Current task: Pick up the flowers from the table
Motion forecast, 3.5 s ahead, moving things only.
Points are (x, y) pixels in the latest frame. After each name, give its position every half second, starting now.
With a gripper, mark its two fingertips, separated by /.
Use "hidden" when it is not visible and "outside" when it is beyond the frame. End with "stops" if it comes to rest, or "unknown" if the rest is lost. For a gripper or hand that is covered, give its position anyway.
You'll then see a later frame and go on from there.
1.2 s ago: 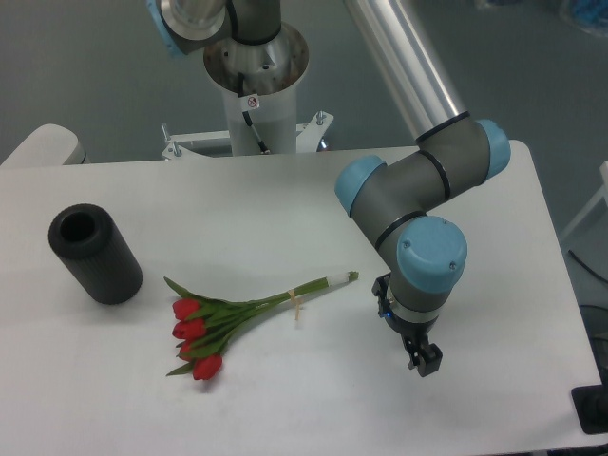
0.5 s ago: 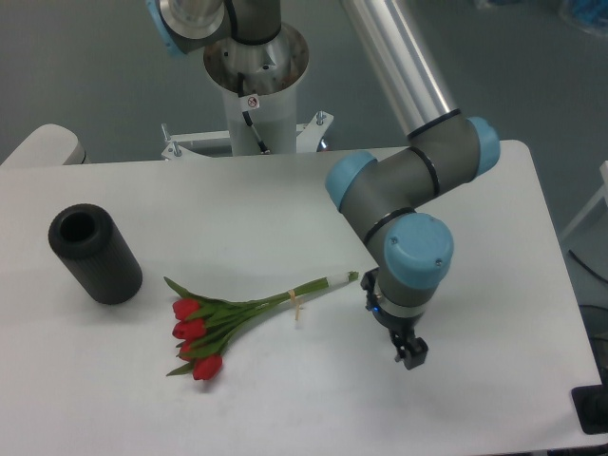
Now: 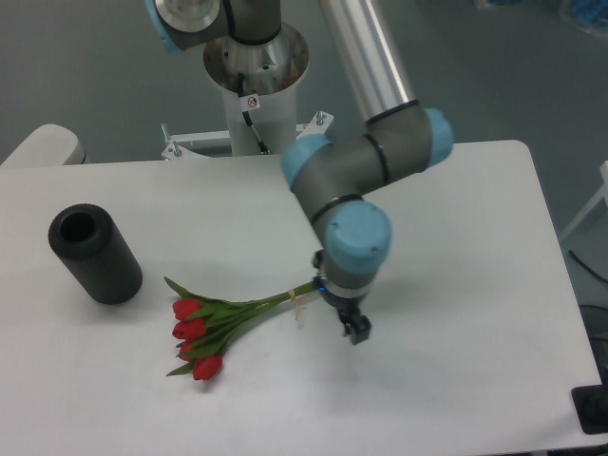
bouquet of red tulips: (241, 315) (241, 315) (241, 315) (249, 322) (276, 330) (319, 357) (344, 373) (347, 373)
gripper: (350, 328)/(327, 282) (301, 318)/(277, 275) (279, 312)/(266, 290) (279, 310)/(277, 306) (311, 308)/(311, 308) (362, 332)/(362, 332) (387, 349)/(387, 349) (388, 347)/(388, 347)

